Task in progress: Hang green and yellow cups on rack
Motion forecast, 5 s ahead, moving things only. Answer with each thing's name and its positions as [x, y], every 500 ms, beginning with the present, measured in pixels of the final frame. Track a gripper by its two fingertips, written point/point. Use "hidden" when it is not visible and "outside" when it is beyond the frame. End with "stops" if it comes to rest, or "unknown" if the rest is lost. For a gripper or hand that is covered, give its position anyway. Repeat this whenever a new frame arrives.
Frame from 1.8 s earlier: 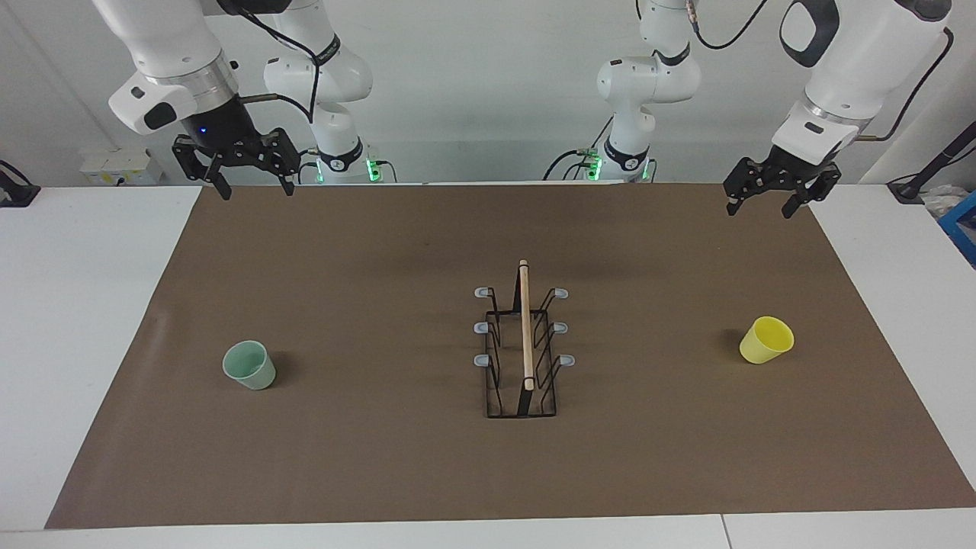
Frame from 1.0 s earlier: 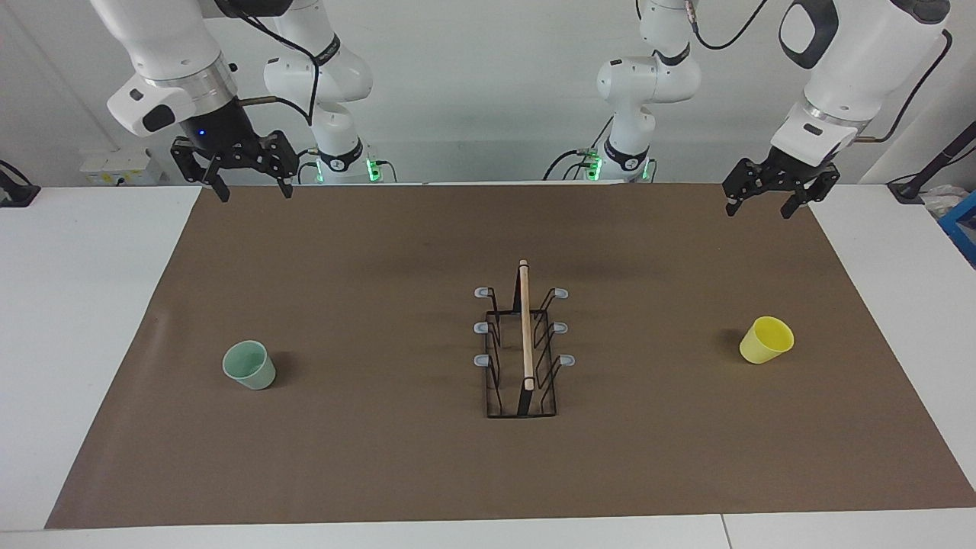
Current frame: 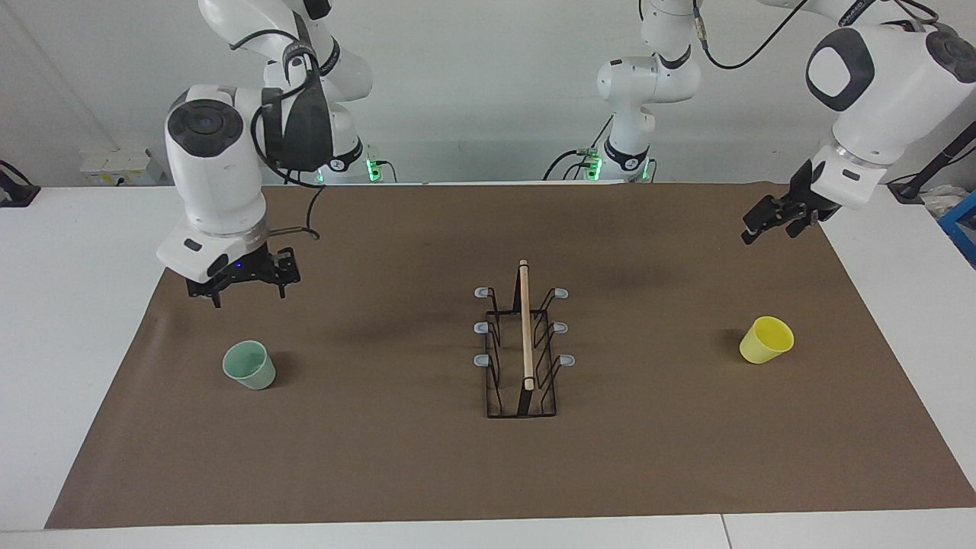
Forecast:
yellow cup: [766, 340] [766, 340] [766, 340] [766, 340] [766, 340] [766, 340] [764, 340] [761, 340] [762, 345] [767, 348] [791, 333]
robot's left gripper: [748, 239]/[790, 233] [779, 283]/[800, 264] [811, 329]/[804, 297] [837, 356]/[812, 319] [845, 367]/[810, 334] [804, 368]/[773, 334] [778, 355]/[748, 321] [764, 366]/[731, 334] [759, 368]/[732, 344] [776, 379]/[750, 358] [803, 366]/[775, 344]
robot's right gripper: [220, 301]/[279, 293] [225, 326]/[274, 304] [221, 329]/[245, 292] [257, 361]/[261, 320] [266, 382]/[265, 342] [272, 380]/[272, 342] [278, 385]/[276, 349] [265, 394]/[257, 360] [261, 398]/[250, 364] [250, 396]/[242, 374] [247, 396]/[240, 373]

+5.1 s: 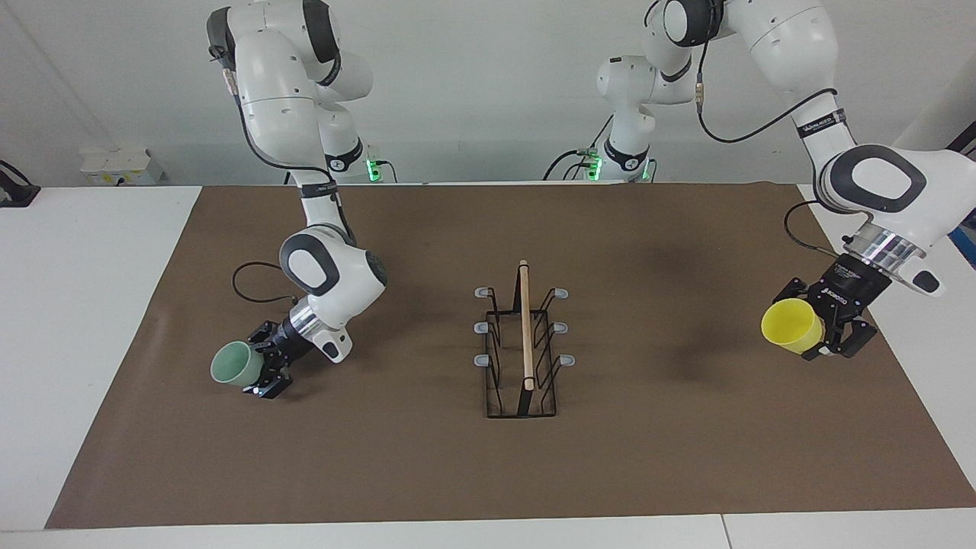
green cup: [239, 364] [241, 350] [253, 332] [298, 333] [339, 330] [381, 305] [446, 279] [480, 268] [492, 273] [491, 279] [487, 288]
yellow cup: [793, 326] [744, 292] [687, 269] [638, 278] [595, 288] [575, 292] [566, 290] [554, 305] stops
robot's left gripper: [805, 360]/[778, 339] [754, 327]/[744, 307] [687, 301]/[695, 286] [615, 303]/[636, 296] [580, 309]/[606, 308] [563, 312]/[589, 312] [553, 309]/[579, 308] [549, 300]/[589, 295] [574, 292]/[620, 287] [642, 283]/[692, 284] [729, 244]/[784, 250]
robot's right gripper: [245, 395]/[240, 370] [249, 379]/[254, 353] [264, 359]/[278, 334] [314, 359]/[333, 332] [350, 360]/[368, 330] [393, 326]/[410, 295] [457, 299]/[475, 268] [490, 286]/[509, 257] [503, 288]/[521, 262] [502, 294]/[519, 270] [496, 302]/[513, 278]

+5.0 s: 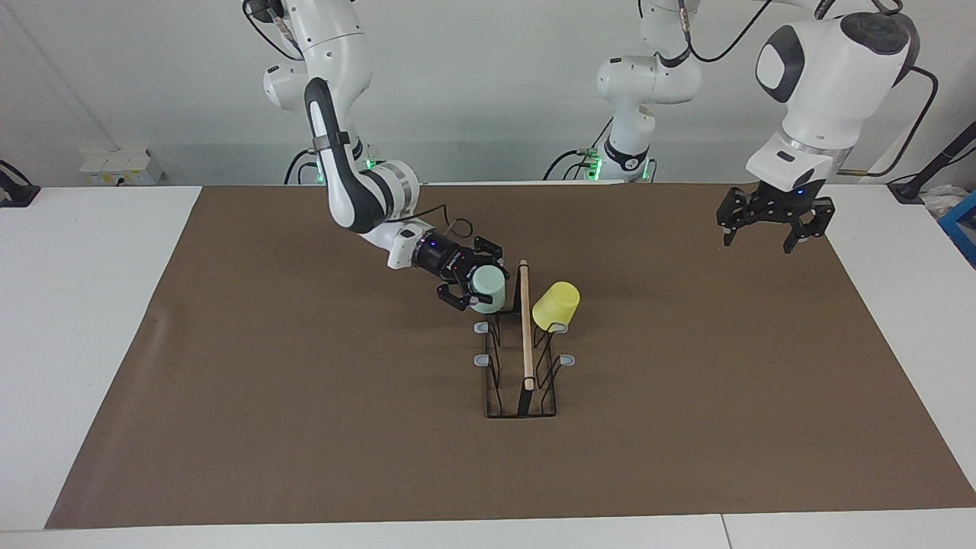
robot's left gripper: [732, 241]/[787, 247] [752, 216]/[808, 224] stops
robot's right gripper: [496, 303]/[512, 279] [495, 305]/[510, 281] [494, 306]/[510, 283] [484, 311]/[508, 276] [478, 316]/[503, 282] [461, 327]/[487, 296] [436, 325]/[463, 296] [375, 345]/[398, 317] [349, 346]/[364, 318] [319, 338]/[335, 299] [294, 307]/[326, 267]

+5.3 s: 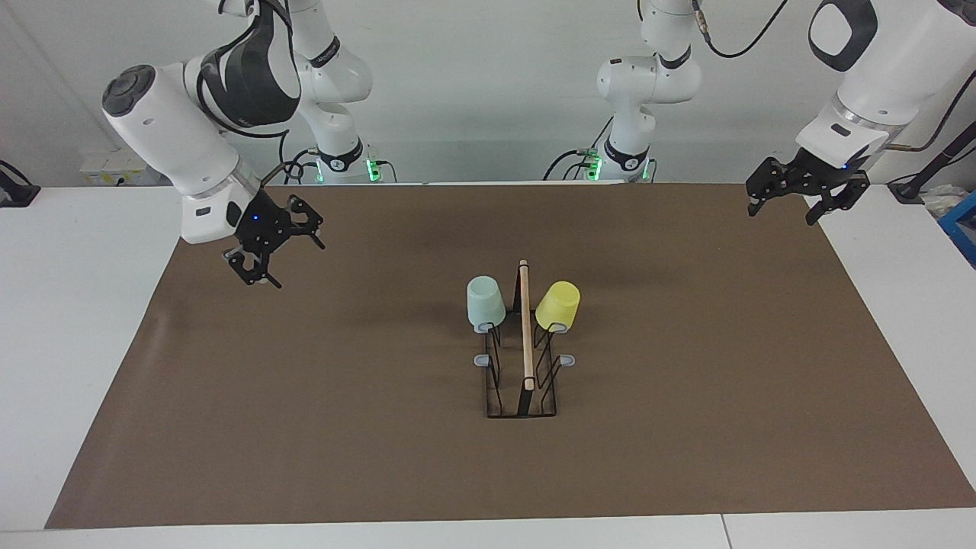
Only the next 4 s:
robot's left gripper: [755, 212]/[809, 219] [755, 212]/[809, 219] [755, 212]/[809, 219] [755, 212]/[809, 219] [755, 212]/[809, 219] [722, 208]/[777, 219] [739, 208]/[794, 217] [749, 208]/[803, 215] [753, 207]/[807, 212]
robot's right gripper: [279, 283]/[319, 248] [272, 260]/[318, 237] [233, 232]/[285, 215] [210, 233]/[264, 220] [232, 229]/[288, 223] [239, 229]/[294, 225] stops

